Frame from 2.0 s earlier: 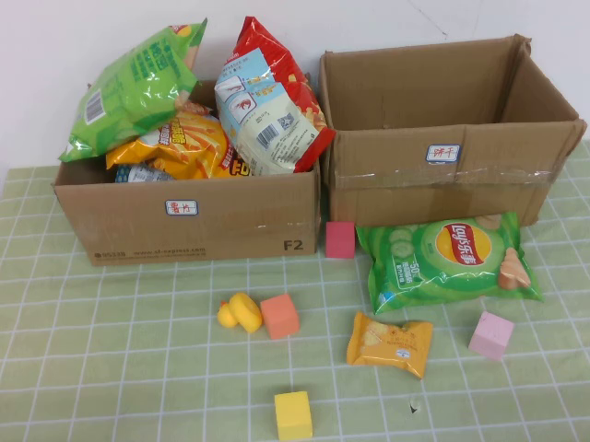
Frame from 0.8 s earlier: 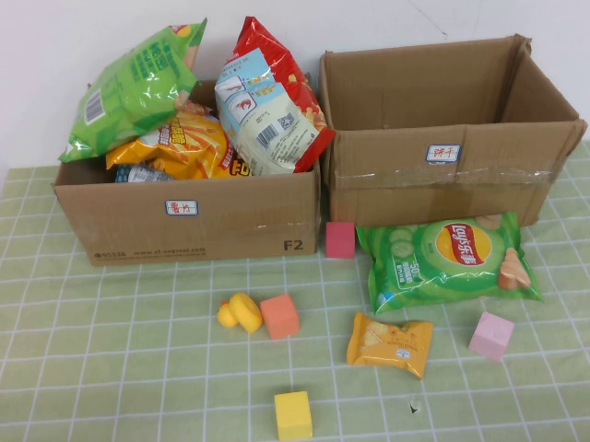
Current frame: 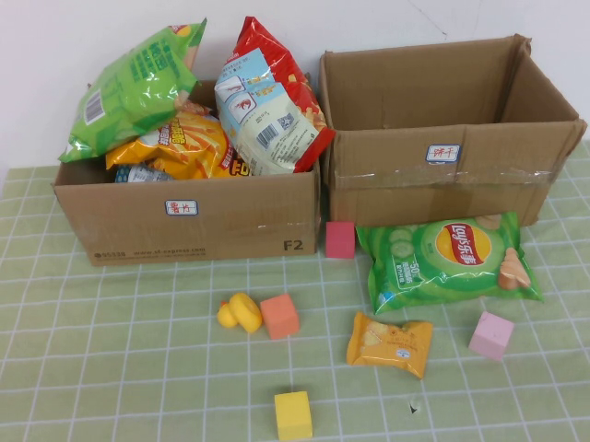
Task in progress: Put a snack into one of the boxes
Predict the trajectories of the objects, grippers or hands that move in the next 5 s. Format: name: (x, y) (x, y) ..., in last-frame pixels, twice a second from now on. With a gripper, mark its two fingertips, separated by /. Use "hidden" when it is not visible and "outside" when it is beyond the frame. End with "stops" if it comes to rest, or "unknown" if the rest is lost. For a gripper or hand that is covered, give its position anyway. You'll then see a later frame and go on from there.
robot's left gripper: outside outside outside outside (2, 305)/(2, 305) (5, 282)/(5, 282) (6, 295)/(6, 295) (22, 301)/(22, 301) (38, 297)/(38, 297) (38, 297)/(38, 297) (37, 293)/(37, 293)
robot's right gripper: outside outside outside outside outside outside outside outside (396, 294)/(430, 279) (343, 321)/(380, 293) (331, 320)/(356, 302)

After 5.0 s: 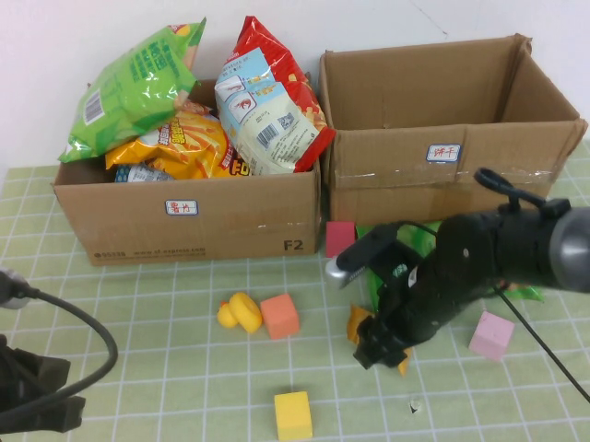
small orange snack packet: (381, 339) (400, 120) hidden hidden hidden hidden hidden hidden hidden hidden hidden
robot's left gripper: (37, 293)/(37, 293) (46, 249)/(46, 249) (108, 219)/(108, 219) (73, 178)/(73, 178) outside outside outside outside outside outside outside
robot's right gripper: (331, 320)/(356, 302) (320, 105)/(352, 86) (396, 23)/(429, 29) outside/(427, 7) outside (494, 133)/(494, 133) outside outside outside stops

